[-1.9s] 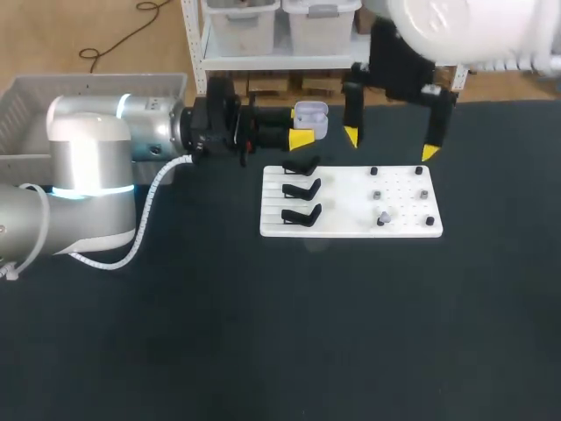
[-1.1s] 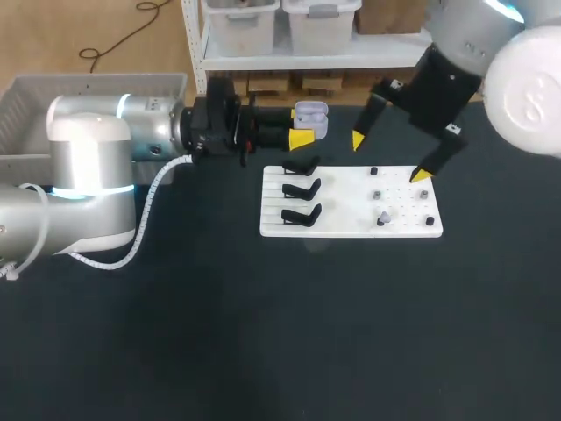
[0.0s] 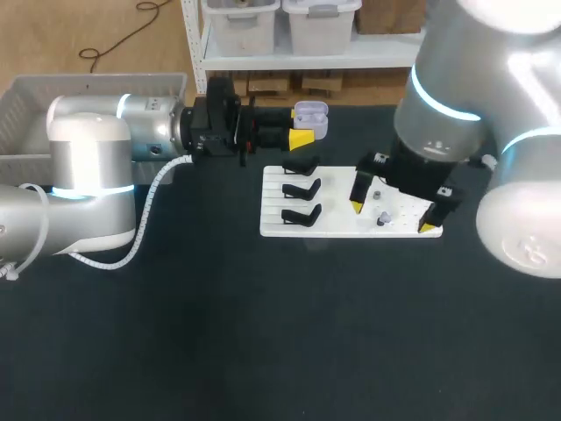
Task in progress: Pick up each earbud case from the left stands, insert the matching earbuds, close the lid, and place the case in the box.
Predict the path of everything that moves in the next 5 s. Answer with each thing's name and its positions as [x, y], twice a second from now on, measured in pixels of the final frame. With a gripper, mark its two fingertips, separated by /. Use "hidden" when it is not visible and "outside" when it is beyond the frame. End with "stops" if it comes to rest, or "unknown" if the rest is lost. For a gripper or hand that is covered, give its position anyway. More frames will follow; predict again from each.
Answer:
lavender earbud: [384, 218] [384, 218] [384, 218] [384, 218] [384, 218] [384, 218] [384, 218] [384, 218] [384, 218] [384, 218] [385, 197]
robot's right gripper: [364, 211]/[421, 228] [354, 209]/[410, 224] [354, 209]/[410, 224] [370, 200]/[424, 212] [379, 213]/[403, 219] [381, 213]/[400, 218] [381, 216]/[398, 220] [381, 219]/[394, 222] [380, 220]/[393, 223] [381, 219]/[391, 222] [381, 208]/[390, 210]

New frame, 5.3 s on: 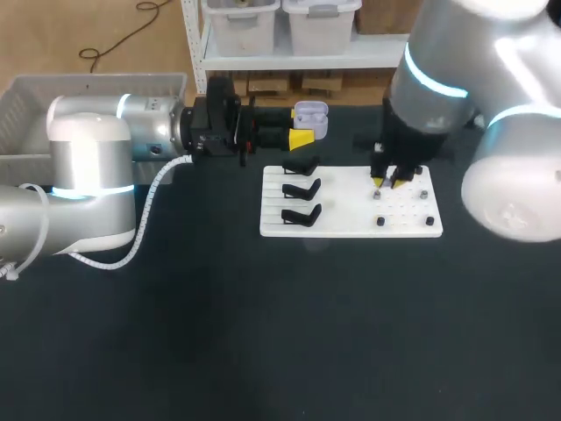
lavender earbud: [386, 184] [365, 140] [344, 108] [324, 100] [312, 103] [309, 105] [306, 111] [305, 115] [304, 118] hidden hidden
robot's right gripper: [382, 186]/[392, 187] [374, 125]/[384, 124] [338, 115]/[347, 112] [317, 99]/[327, 96] [307, 106]/[317, 103] [304, 108]/[313, 105] [302, 113]/[311, 110] [300, 114]/[309, 111] [291, 97]/[327, 89] [315, 83]/[371, 88] [317, 109]/[371, 110]

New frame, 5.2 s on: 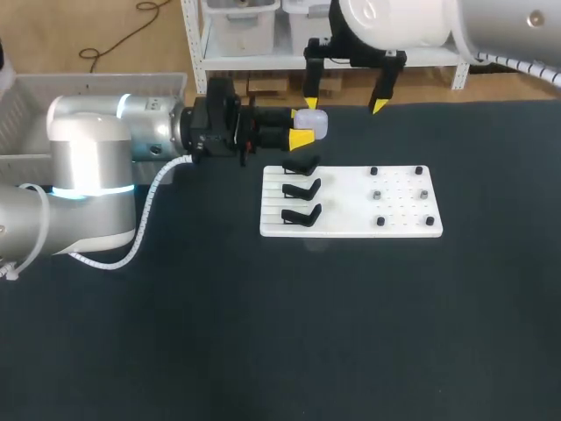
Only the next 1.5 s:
lavender earbud case: [310, 125] [310, 125] [281, 94] [182, 62]
robot's left gripper: [314, 122]/[313, 132] [314, 122]/[313, 132] [284, 94]/[285, 103] [192, 65]/[198, 72]
robot's right gripper: [317, 111]/[372, 112] [321, 78]/[376, 82] [364, 113]/[422, 117] [370, 119]/[428, 124]

